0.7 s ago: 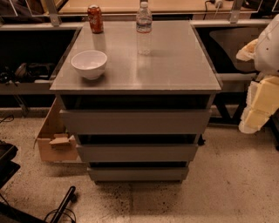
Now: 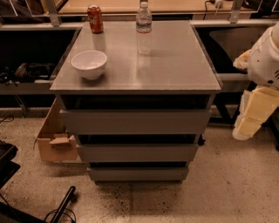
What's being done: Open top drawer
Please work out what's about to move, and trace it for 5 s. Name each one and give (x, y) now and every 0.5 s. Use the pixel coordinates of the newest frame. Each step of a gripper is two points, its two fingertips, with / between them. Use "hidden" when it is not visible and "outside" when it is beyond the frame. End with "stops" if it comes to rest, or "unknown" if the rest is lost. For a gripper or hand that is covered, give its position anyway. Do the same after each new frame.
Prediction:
gray top drawer: (136, 116) (136, 116) (136, 116) (136, 116) (136, 116) (136, 116) (136, 116) (136, 117) (135, 120) stops
robot gripper: (238, 137)/(235, 64) (221, 150)/(221, 85) (204, 162)/(207, 106) (199, 160)/(203, 111) (194, 155)/(198, 111) (190, 152)/(193, 110) (188, 145)/(190, 108) (187, 137)/(189, 110) (187, 134)/(189, 115) (187, 133)/(189, 119) (188, 136)/(189, 115)

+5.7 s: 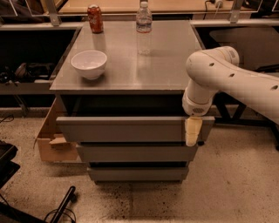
gray top drawer: (136, 120) (136, 120) (136, 120) (136, 121) (136, 122) (135, 128) (135, 133) (135, 137) (135, 141) (135, 144) (135, 145)
robot gripper: (190, 145)/(191, 110) (189, 145)/(190, 110) (186, 149)/(187, 113) (185, 153)/(186, 118) (186, 157)/(188, 126) (190, 160)/(192, 135) (195, 162)/(196, 145) (200, 165)/(200, 152) (205, 171)/(205, 159) (208, 176)/(208, 164) outside

